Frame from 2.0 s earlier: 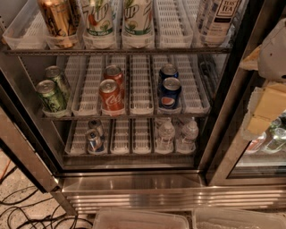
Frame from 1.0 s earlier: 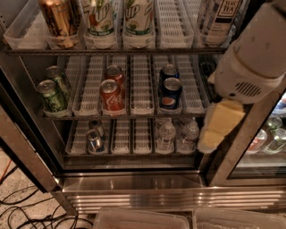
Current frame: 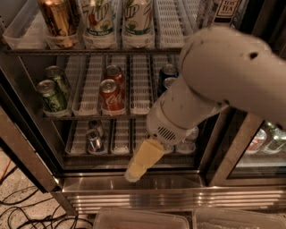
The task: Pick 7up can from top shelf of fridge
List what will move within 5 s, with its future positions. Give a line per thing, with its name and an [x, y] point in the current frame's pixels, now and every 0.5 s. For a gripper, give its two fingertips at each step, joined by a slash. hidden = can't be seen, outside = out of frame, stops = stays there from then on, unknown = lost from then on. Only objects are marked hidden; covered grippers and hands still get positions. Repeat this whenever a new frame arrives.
robot gripper with yellow fingers: [130, 179]/[155, 110] [137, 176]/[161, 111] [144, 174]/[168, 112] [150, 169]/[170, 110] [146, 164]/[161, 107] [144, 164]/[159, 106] [139, 165]/[159, 112] [138, 162]/[166, 117] [137, 159]/[169, 115] [136, 154]/[173, 111] [141, 146]/[183, 103]

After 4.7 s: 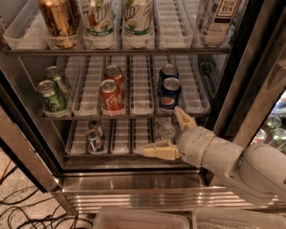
robot gripper with yellow fingers: [135, 151]/[177, 109] [143, 143]/[187, 100] [147, 133]/[191, 86] [148, 121]/[192, 70] [149, 110]/[196, 57] [147, 98]/[197, 49] [139, 88]/[191, 45] [130, 81]/[186, 42] [129, 80]/[187, 46] [126, 76]/[190, 48] [128, 72]/[195, 42]

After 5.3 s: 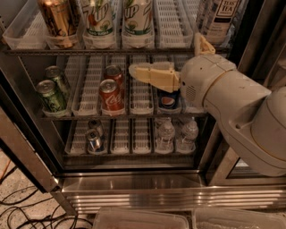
robot gripper with yellow fingers: [131, 70]/[198, 34] [135, 65]/[191, 36] [136, 63]/[188, 36] [137, 62]/[187, 36] [138, 61]/[186, 36] [135, 55]/[179, 31] [132, 48]/[172, 25] [128, 45]/[167, 21] [125, 41]/[164, 19] [121, 34]/[160, 14] [117, 32]/[155, 11]

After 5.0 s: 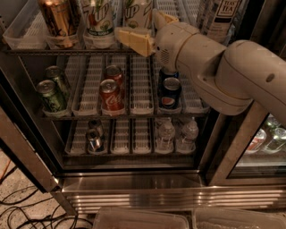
white 7up can: [138, 19] [138, 19] [138, 19] [137, 18] [136, 18] [135, 17] [135, 17] [133, 12] [132, 9] [132, 10] [134, 16]
robot gripper with yellow fingers: [117, 32]/[155, 11] [114, 30]/[153, 9] [114, 28]/[152, 10] [116, 26]/[151, 10] [117, 25]/[150, 10] [118, 24]/[149, 10] [119, 23]/[149, 10] [117, 19]/[148, 4] [115, 16]/[147, 1] [114, 17]/[148, 1] [116, 25]/[151, 4]

